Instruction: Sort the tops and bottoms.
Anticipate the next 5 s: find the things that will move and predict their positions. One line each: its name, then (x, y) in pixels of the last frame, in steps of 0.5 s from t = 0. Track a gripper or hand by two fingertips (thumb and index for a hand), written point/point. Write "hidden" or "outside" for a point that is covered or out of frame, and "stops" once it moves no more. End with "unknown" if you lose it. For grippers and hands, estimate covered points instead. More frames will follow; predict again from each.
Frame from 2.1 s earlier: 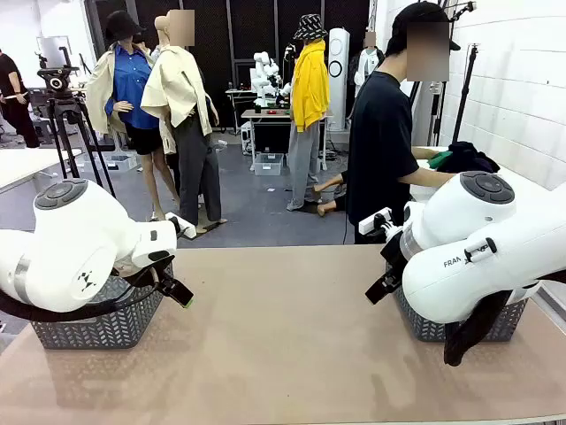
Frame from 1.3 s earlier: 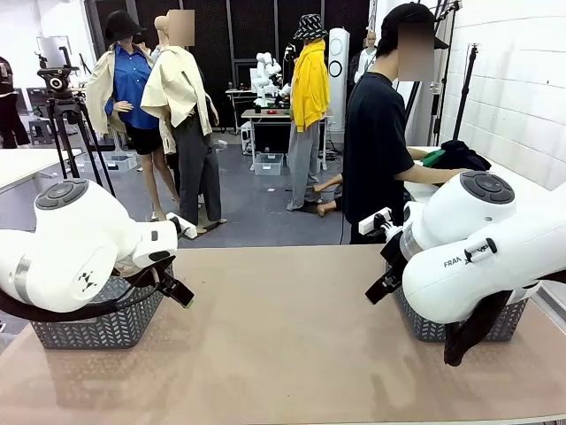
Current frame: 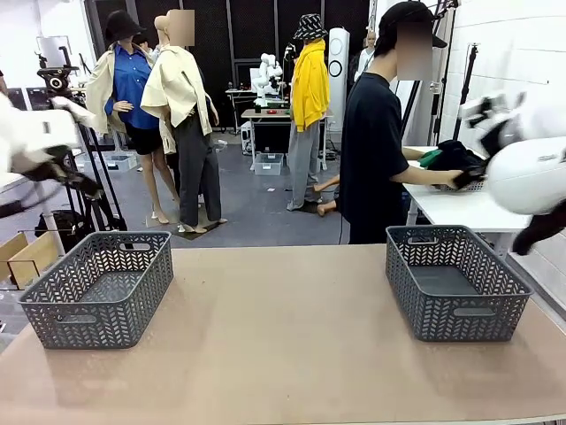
white perforated plastic basket: (457, 178) (458, 178) (458, 178) (458, 178) (449, 177) (427, 177) (406, 178) (371, 185) (319, 196) (292, 209) (290, 222)
black garment: (459, 165) (460, 165) (460, 165) (460, 165) (451, 164) (432, 164) (416, 166) (379, 174) (324, 186) (298, 198) (296, 213)
navy blue garment: (455, 156) (456, 156) (456, 156) (456, 156) (447, 155) (426, 155) (405, 156) (365, 164) (313, 173) (287, 183) (283, 195)
green garment: (432, 158) (432, 158) (432, 158) (432, 158) (423, 157) (406, 153) (395, 151) hidden (349, 176) (328, 190) (327, 199)
hand on the left: (466, 172)/(473, 179) (470, 174)/(475, 181) (470, 174)/(475, 181) (470, 174)/(476, 181) (459, 172)/(464, 180) (429, 171)/(434, 178) (393, 171)/(395, 178) (340, 177)/(339, 184) (280, 184)/(278, 191) (252, 190)/(247, 198) (245, 202)/(242, 211)
hand on the right: (424, 154)/(431, 156) (424, 154)/(431, 156) (424, 154)/(431, 156) (424, 154)/(431, 156) (416, 153)/(423, 155) (404, 151)/(410, 153) outside outside (350, 170)/(354, 179) (341, 188)/(340, 200) (341, 200)/(341, 212)
robot's left gripper: (91, 196)/(55, 179) outside outside stops
robot's right gripper: (500, 172)/(463, 188) outside outside stops

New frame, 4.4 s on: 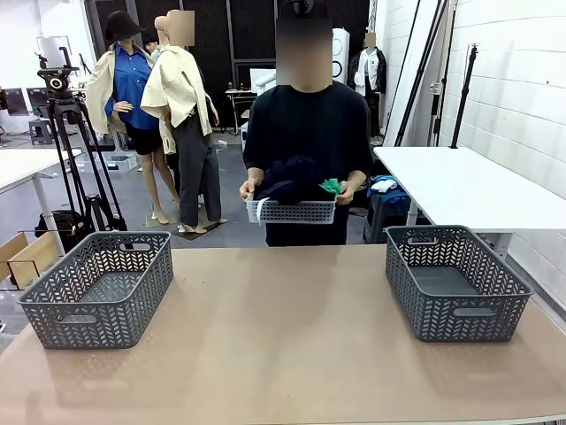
white perforated plastic basket: (292, 206) (290, 220) (289, 233) (287, 246) (283, 260) (279, 274) (277, 240) (275, 205) stops
black garment: (299, 195) (297, 210) (295, 225) (292, 242) (287, 262) (283, 282) (285, 275) (287, 268) stops
navy blue garment: (288, 181) (284, 193) (280, 205) (273, 233) (260, 286) (248, 338) (248, 336) stops
green garment: (328, 188) (327, 197) (326, 207) (324, 232) (319, 282) (315, 331) stops
hand on the left: (253, 188)/(248, 196) (246, 200)/(243, 209) (239, 212)/(237, 222) (232, 228)/(231, 239) (225, 250)/(223, 263) (218, 272)/(215, 287) (221, 245)/(222, 259) (224, 218)/(228, 230) (223, 202)/(224, 215) (223, 187)/(220, 199) (225, 184)/(220, 196)
hand on the right: (341, 186)/(340, 197) (341, 198)/(341, 209) (341, 210)/(342, 221) (341, 225)/(343, 238) (342, 247)/(346, 262) (343, 268)/(348, 286) (341, 239)/(344, 255) (339, 210)/(340, 223) (331, 197)/(336, 209) (324, 183)/(331, 196) (322, 181)/(332, 195)

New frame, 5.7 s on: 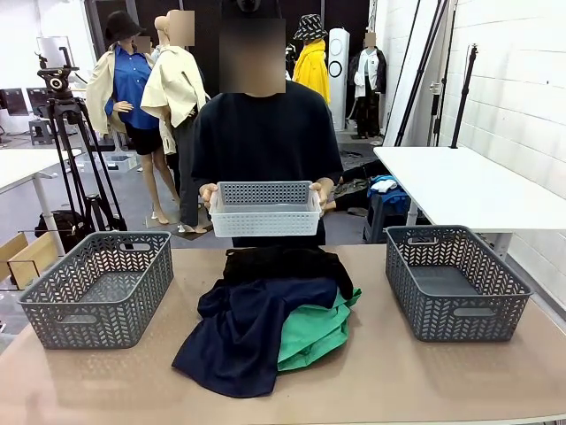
white perforated plastic basket: (265, 209) (294, 206) (341, 189) (384, 171) (417, 170) (441, 173) (453, 177) stops
hand on the left: (216, 187)/(211, 200) (244, 187)/(246, 202) (305, 176)/(319, 188) (379, 163)/(397, 171) (428, 162)/(444, 170) (460, 168)/(474, 175) (469, 180)/(479, 186) (447, 194)/(450, 201) (356, 232)/(354, 242) (291, 240)/(287, 245) (265, 248)/(261, 252)
hand on the right: (311, 186)/(320, 199) (330, 181)/(341, 194) (359, 164)/(373, 175) (375, 151)/(393, 158) (400, 148)/(414, 153) (426, 150)/(437, 155) (440, 158)/(451, 161) (433, 163)/(442, 161) (385, 209)/(392, 212) (375, 233)/(379, 238) (355, 243)/(359, 248)

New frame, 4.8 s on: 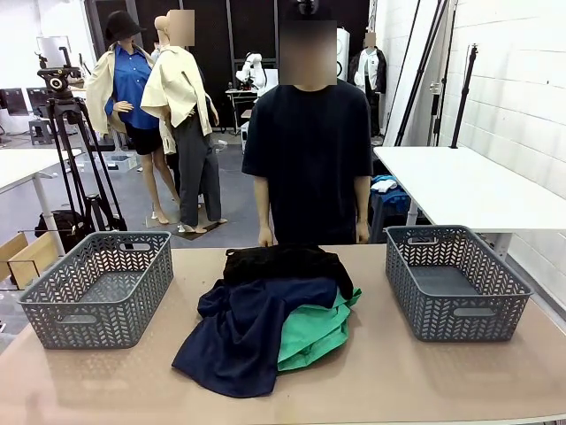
hand on the left: (270, 244)/(265, 249) (259, 252)/(255, 258) outside outside outside outside outside outside outside outside outside
hand on the right: (358, 239)/(362, 243) (349, 250)/(354, 255) outside outside outside outside outside outside outside outside outside
robot's left gripper: outside outside outside (11, 222)/outside (132, 175)/(110, 159) (219, 240)/(215, 216) (227, 245)/(223, 221) (230, 244)/(226, 221) (263, 247)/(260, 229) (280, 264)/(280, 247) (281, 276)/(283, 260)

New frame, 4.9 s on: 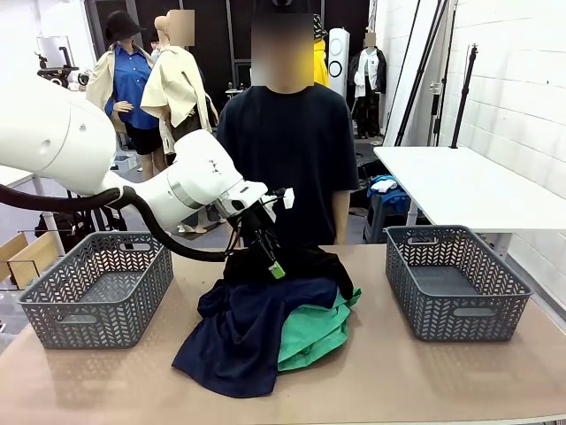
black garment: (287, 268) (287, 269) (288, 268) (287, 256) (281, 199) (290, 131) (288, 100) stops
hand on the right: outside outside outside outside outside outside (326, 246)/(332, 253) (344, 192)/(339, 196) (407, 182)/(420, 190) (409, 193)/(427, 202) (411, 202)/(434, 212)
robot's left gripper: (281, 276)/(282, 259) (284, 275)/(285, 265) (285, 271)/(285, 268) (285, 261)/(285, 259) (269, 146)/(269, 145) (290, 59)/(290, 57) (290, 18)/(289, 16) (291, 27)/(291, 25) stops

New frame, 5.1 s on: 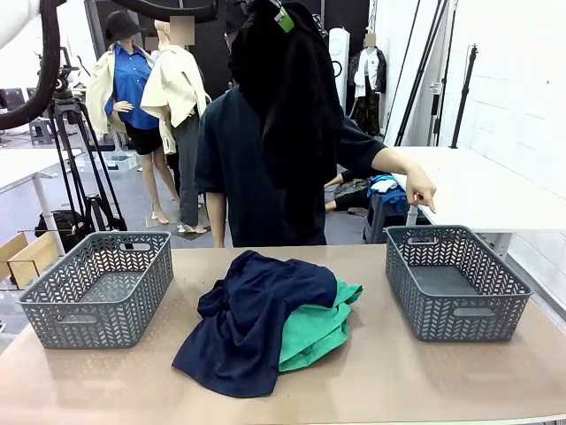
black garment: (289, 103) (293, 103) (324, 112) (413, 148) (431, 177) (466, 219) (459, 229) (459, 237) (460, 264) (461, 276) (461, 280)
hand on the right: (412, 203)/(435, 212) (409, 203)/(429, 212) (413, 203)/(433, 212) outside outside outside outside outside (425, 187)/(443, 195) outside outside
robot's left gripper: (291, 27)/(291, 25) (291, 27)/(291, 25) (330, 29)/(330, 27) (420, 60)/(420, 57) (443, 99)/(443, 96) (471, 152)/(470, 150) (469, 167)/(469, 164) (468, 180)/(467, 178) (469, 237)/(468, 235) (469, 270)/(469, 267) (469, 274)/(467, 260)

